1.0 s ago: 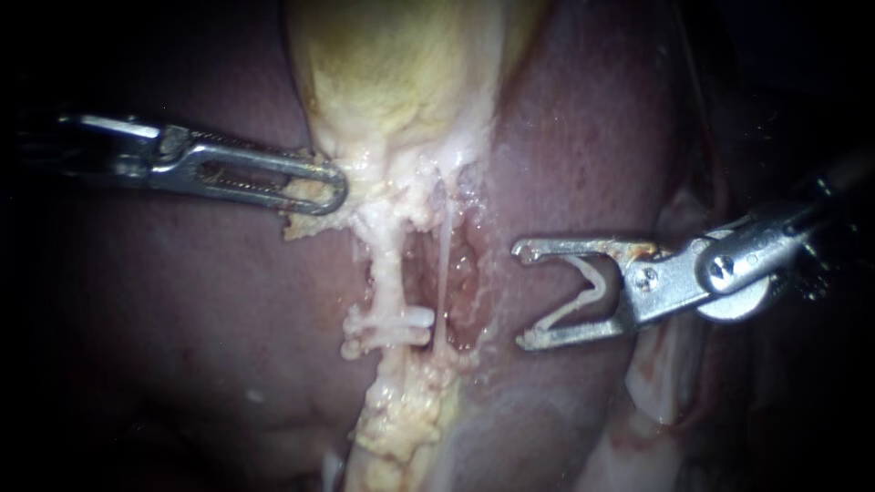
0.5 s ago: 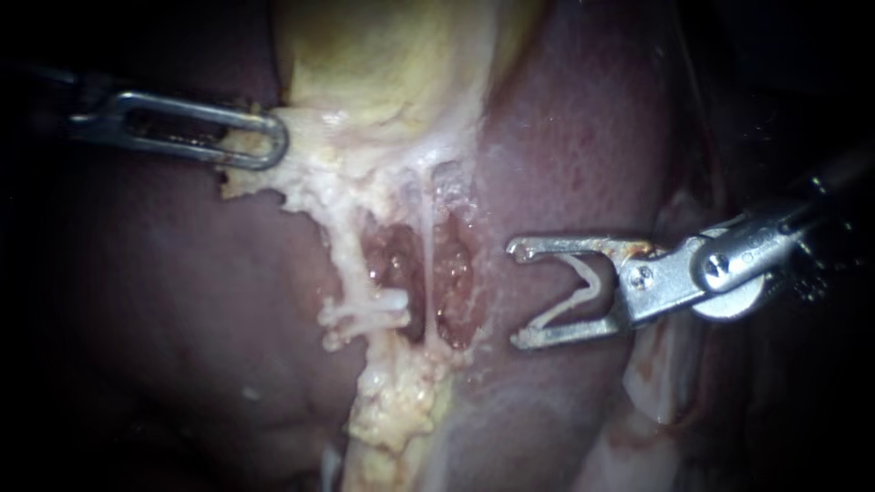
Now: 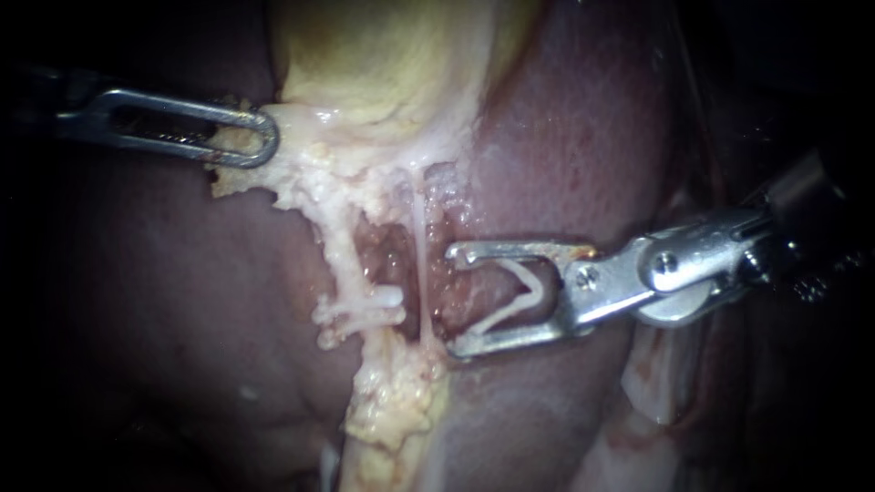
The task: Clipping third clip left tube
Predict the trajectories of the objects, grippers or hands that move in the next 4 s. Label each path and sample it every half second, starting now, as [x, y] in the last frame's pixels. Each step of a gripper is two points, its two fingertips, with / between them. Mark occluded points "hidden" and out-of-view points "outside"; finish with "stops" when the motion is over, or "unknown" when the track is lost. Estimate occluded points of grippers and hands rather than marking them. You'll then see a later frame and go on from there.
white surgical clip: [506, 298] [454, 282] [434, 275] [389, 271] [334, 270] [330, 269] stops
right gripper: [450, 253]/[450, 351] [403, 239]/[398, 324] [385, 235]/[380, 320] [338, 235]/[335, 318] [278, 236]/[275, 315] [274, 233]/[265, 310] [279, 238]/[268, 301] [272, 248]/[267, 285] [268, 254]/[267, 275]

